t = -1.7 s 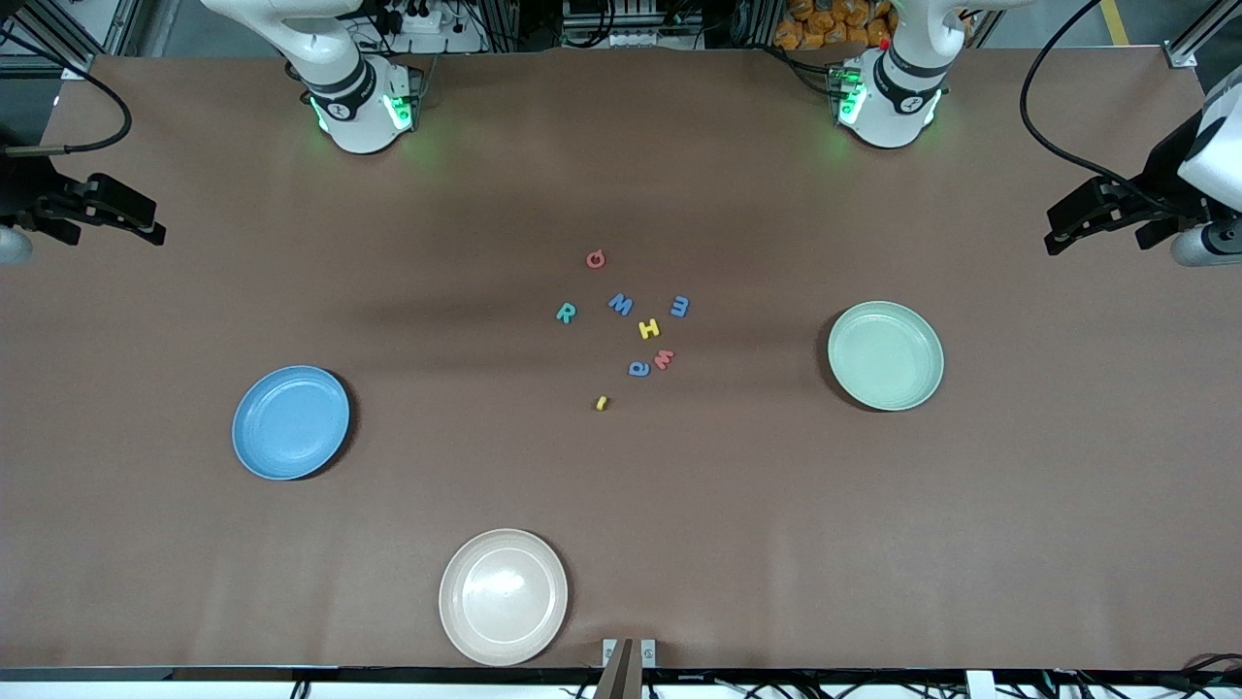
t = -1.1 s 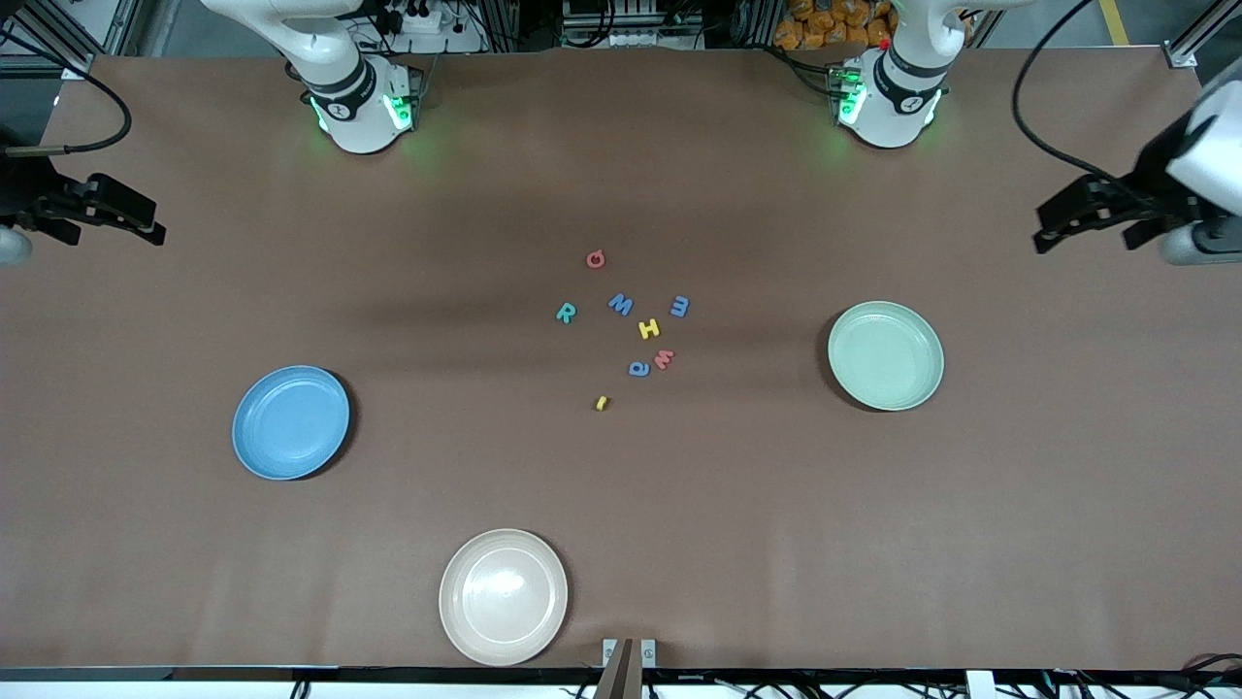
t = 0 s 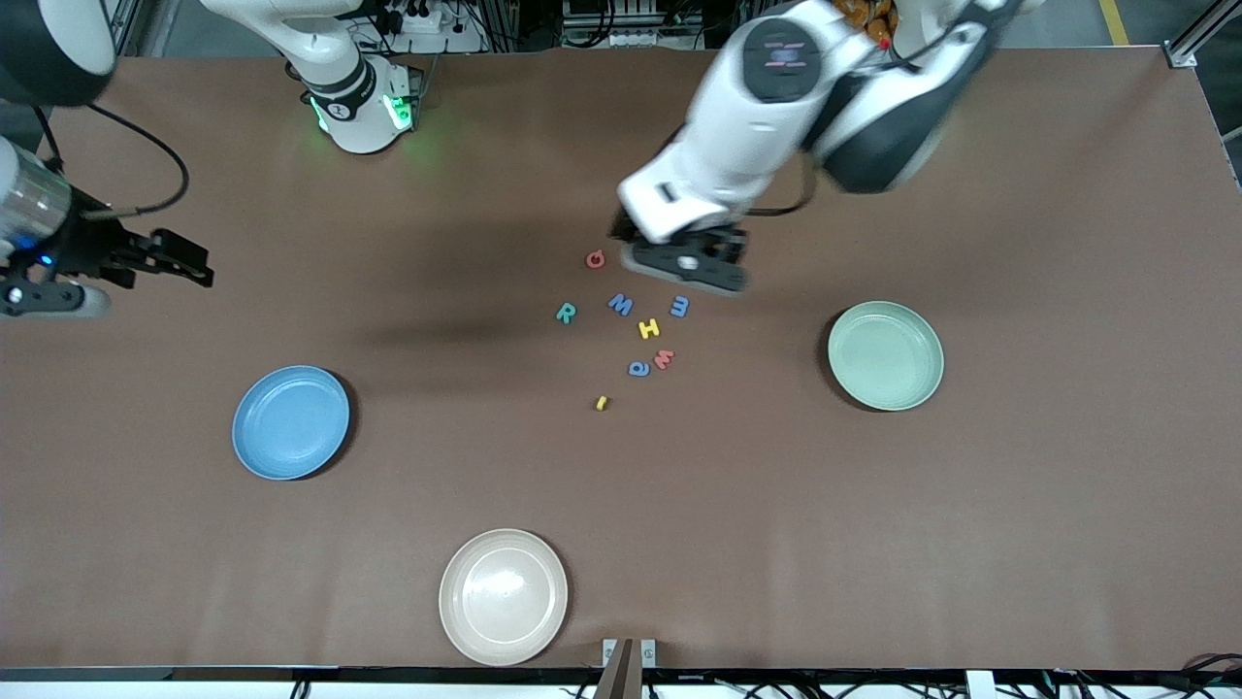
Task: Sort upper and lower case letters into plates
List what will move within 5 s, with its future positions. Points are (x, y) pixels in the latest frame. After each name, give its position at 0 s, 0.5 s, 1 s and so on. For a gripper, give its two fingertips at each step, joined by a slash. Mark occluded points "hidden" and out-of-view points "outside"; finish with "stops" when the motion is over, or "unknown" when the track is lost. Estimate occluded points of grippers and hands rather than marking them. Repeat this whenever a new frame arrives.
robot's left gripper: (632, 254)/(698, 273) (544, 271)/(601, 281) (538, 299)/(586, 308) (545, 299)/(580, 306) (548, 300)/(579, 307) (550, 307)/(579, 313) (556, 314)/(570, 317) (585, 340)/(602, 341) (696, 356)/(714, 355) (826, 363)/(844, 362) (895, 366)/(912, 364)
robot's right gripper: (137, 282)/(209, 280) (169, 319)/(234, 319) (186, 341)/(248, 343) (192, 349)/(252, 352) (194, 353)/(252, 357) (212, 363)/(269, 369) (228, 365)/(284, 373) (275, 367)/(331, 379) (380, 365)/(437, 368) (508, 323)/(563, 321) (591, 285)/(643, 286)

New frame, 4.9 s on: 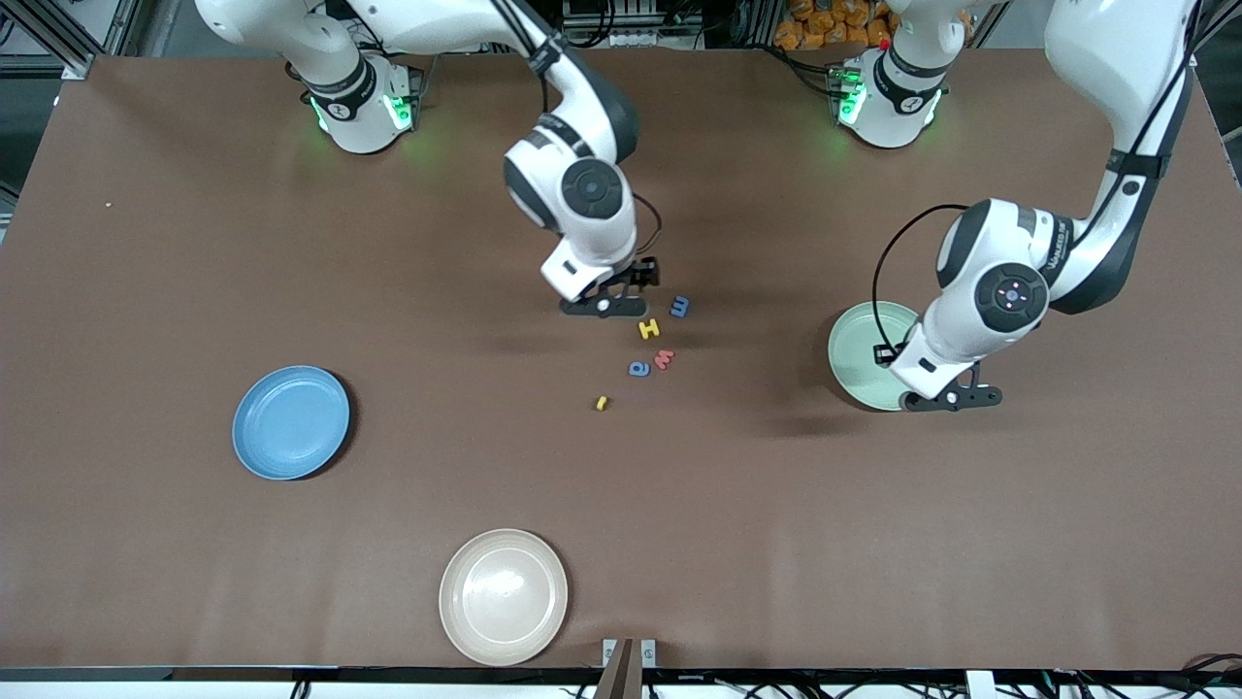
robot's left gripper: (893, 365)/(910, 364) (889, 363)/(905, 361) (879, 364)/(917, 360) (873, 368)/(926, 363) (871, 371)/(925, 366) (871, 370)/(925, 366) (869, 370)/(923, 365) (831, 365)/(885, 361) (760, 350)/(814, 343) (693, 328)/(747, 319) (635, 318)/(686, 312)
robot's right gripper: (583, 287)/(635, 287) (632, 282)/(680, 291) (654, 289)/(698, 305) (653, 290)/(698, 304) (656, 297)/(701, 311) (660, 303)/(696, 314) (676, 308)/(689, 312) (669, 328)/(683, 332) (616, 369)/(631, 373) (520, 401)/(535, 404) (421, 412)/(436, 414)

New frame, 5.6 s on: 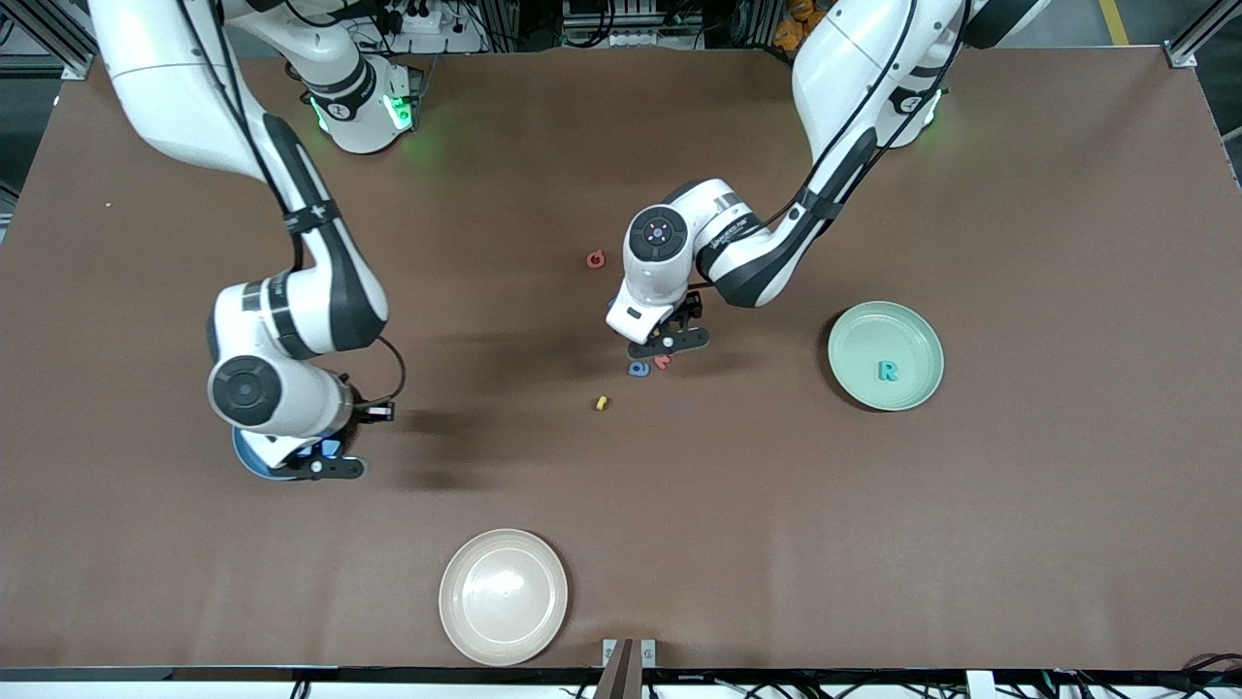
robot's left gripper: (632, 331)/(677, 322) (633, 333)/(674, 323) (638, 332)/(665, 326) (645, 334)/(662, 330) (680, 356)/(698, 350) (760, 359)/(781, 356) (838, 364)/(860, 365) (899, 367)/(920, 369) (909, 367)/(929, 368) (892, 364)/(911, 365) (867, 355)/(888, 355)
robot's right gripper: (359, 414)/(376, 415) (317, 416)/(333, 415) (284, 420)/(299, 417) (264, 422)/(304, 415) (285, 420)/(340, 414) (377, 409)/(431, 408) (472, 385)/(524, 396) (538, 388)/(584, 409) (575, 389)/(620, 412) stops

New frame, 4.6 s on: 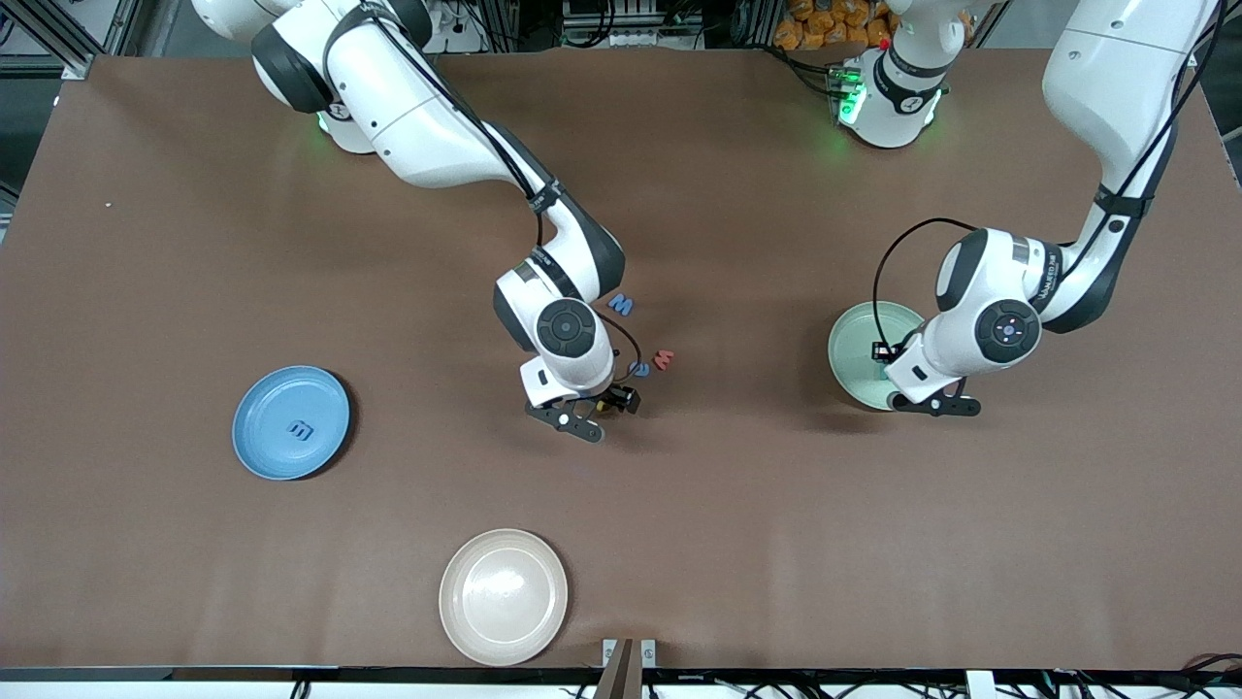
yellow lowercase letter u: (602, 402) (602, 402) hidden hidden hidden hidden hidden (334, 427) (334, 427) (334, 427) hidden
robot's left gripper: (887, 360)/(905, 361) (858, 355)/(888, 354) (853, 359)/(904, 357) (822, 353)/(875, 349) (766, 337)/(820, 329) (693, 314)/(743, 295) (646, 308)/(688, 281) (613, 314)/(649, 284) (604, 311)/(638, 281) stops
robot's right gripper: (574, 387)/(619, 406) (579, 391)/(615, 406) (596, 400)/(601, 402) (575, 414)/(580, 416) (485, 422)/(490, 424) (385, 426)/(390, 426) (313, 423)/(319, 422) (296, 420)/(310, 417) (281, 421)/(325, 414) (285, 422)/(337, 413) (318, 419)/(370, 413)

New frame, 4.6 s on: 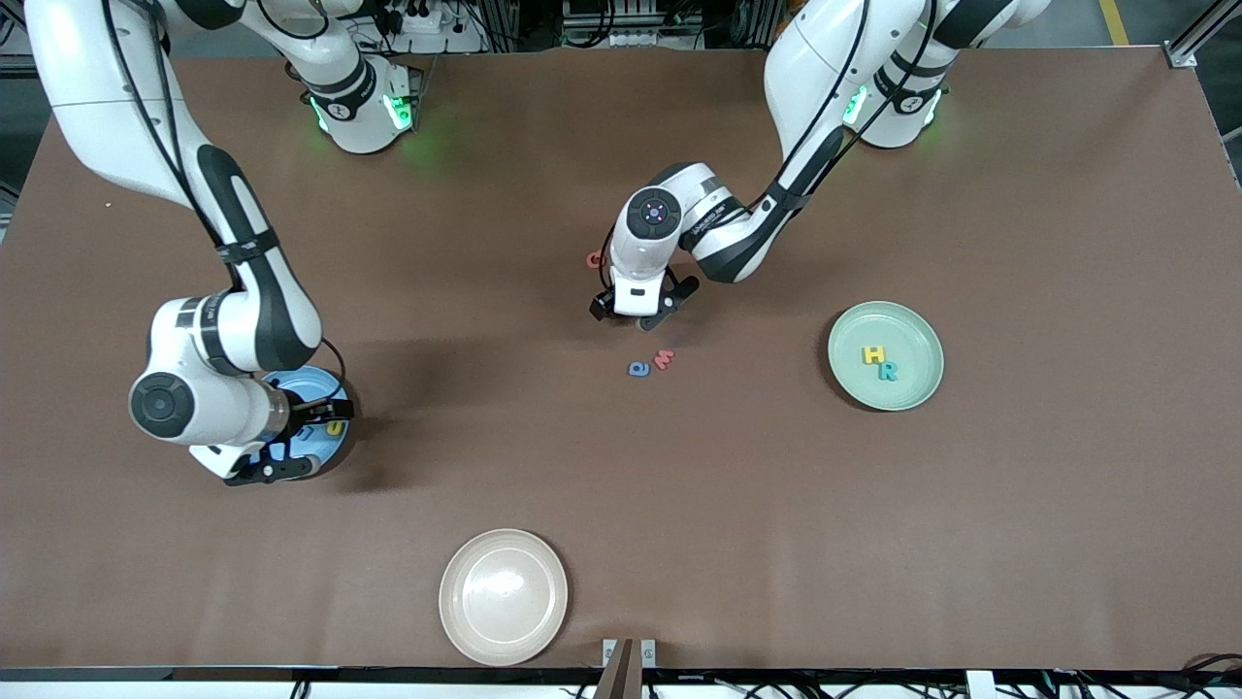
robot's left gripper: (604, 312)/(638, 283) (605, 314)/(638, 284) (610, 310)/(624, 298) (618, 324)/(630, 312) (660, 334)/(675, 322) (783, 351)/(801, 342) (857, 354)/(876, 347) (856, 352)/(875, 345) (850, 360)/(900, 343) (824, 342)/(879, 323) (799, 335)/(854, 317)
robot's right gripper: (293, 422)/(345, 414) (324, 419)/(376, 413) (338, 418)/(390, 413) (391, 410)/(443, 411) (452, 398)/(504, 400) (546, 367)/(598, 358) (593, 326)/(643, 333) (631, 304)/(674, 326) (633, 337)/(673, 363) stops

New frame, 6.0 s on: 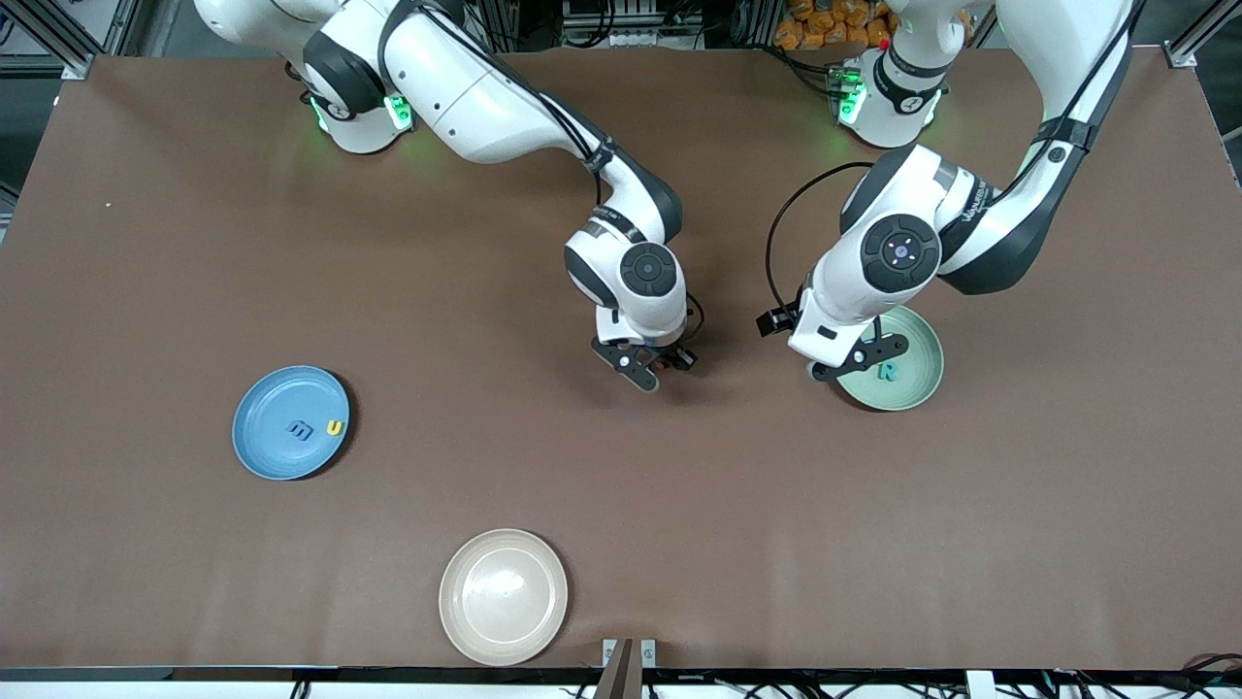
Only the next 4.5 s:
robot's left gripper: (773, 328)/(828, 308) (761, 326)/(816, 305) (748, 321)/(802, 301) (685, 304)/(738, 286) (608, 273)/(660, 263) (573, 254)/(620, 251) (573, 261)/(620, 258) (569, 259)/(615, 257) (574, 264)/(617, 263) (582, 267)/(606, 266)
robot's right gripper: (656, 352)/(668, 361) (647, 365)/(659, 374) (608, 385)/(621, 393) (511, 422)/(525, 429) (418, 445)/(433, 450) (349, 437)/(364, 440) (309, 408)/(325, 409) (288, 402)/(315, 402) (278, 403)/(331, 404) (306, 404)/(360, 407)

